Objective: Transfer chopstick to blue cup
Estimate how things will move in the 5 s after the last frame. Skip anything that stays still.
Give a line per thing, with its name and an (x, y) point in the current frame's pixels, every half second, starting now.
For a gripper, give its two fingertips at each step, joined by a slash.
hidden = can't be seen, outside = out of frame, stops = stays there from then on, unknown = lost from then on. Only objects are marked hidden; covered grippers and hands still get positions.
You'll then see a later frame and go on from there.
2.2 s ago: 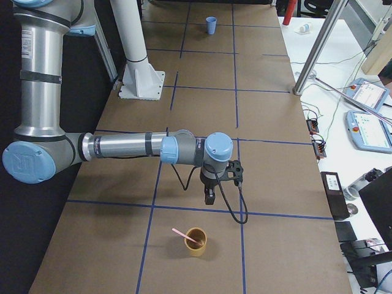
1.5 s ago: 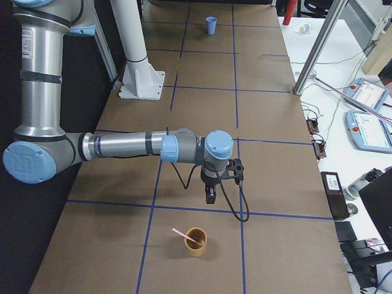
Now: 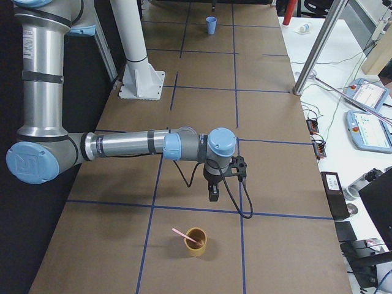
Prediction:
blue cup: (211, 26) (211, 26) (214, 27) (218, 28) (218, 41) (216, 60) (213, 79) stops
robot's left gripper: (211, 4)/(211, 8) (211, 9)/(210, 14) (210, 13)/(209, 18) (215, 19)/(215, 20) (221, 32)/(221, 32) (215, 60)/(216, 61) (212, 71)/(212, 72) (212, 72)/(212, 72) (211, 73)/(212, 73) (211, 64)/(212, 70) (213, 45)/(214, 51)
robot's right gripper: (210, 177)/(212, 197) (210, 176)/(212, 197) (210, 176)/(212, 197) (210, 176)/(212, 196) (211, 174)/(214, 195) (214, 171)/(218, 192) (215, 169)/(219, 190) (215, 169)/(219, 190) (215, 169)/(219, 189) (215, 169)/(219, 189) (209, 180)/(212, 202)

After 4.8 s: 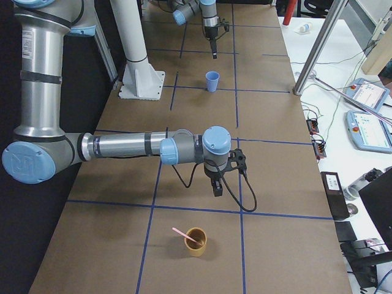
pink chopstick: (187, 237) (187, 237) (187, 237) (187, 237) (187, 234) (191, 212) (194, 191) (199, 167) (217, 120) (225, 81) (219, 70)
tan cup: (195, 242) (195, 242) (195, 242) (195, 242) (196, 242) (199, 239) (203, 236) (206, 234) stops
robot's left gripper: (213, 51)/(214, 57) (214, 36)/(216, 42) (213, 33)/(215, 38) stops
robot's right gripper: (212, 172)/(216, 193) (200, 203)/(202, 226) (185, 217)/(185, 241) (179, 225)/(179, 246) (179, 231)/(179, 237) (172, 207)/(172, 209) (169, 188)/(169, 191) (187, 161)/(187, 163) (215, 110)/(215, 112) (217, 72)/(216, 73) (213, 58)/(212, 60)

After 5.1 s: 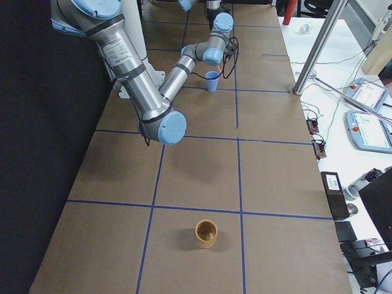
pink chopstick: (218, 67) (214, 69) (210, 71) (207, 72) stops
robot's left gripper: (211, 34)/(214, 40) (211, 35)/(213, 40) (211, 35)/(213, 40) (211, 34)/(213, 39) (207, 29)/(208, 35) (211, 12)/(208, 18) outside/(214, 1) outside stops
robot's right gripper: (212, 56)/(211, 58) (206, 54)/(206, 55) (207, 58)/(206, 60) (215, 62)/(210, 68) (228, 87)/(218, 101) (225, 131)/(222, 149) (218, 170)/(221, 190) (211, 181)/(215, 202) (212, 180)/(216, 200) (212, 176)/(216, 196) (210, 175)/(214, 195)

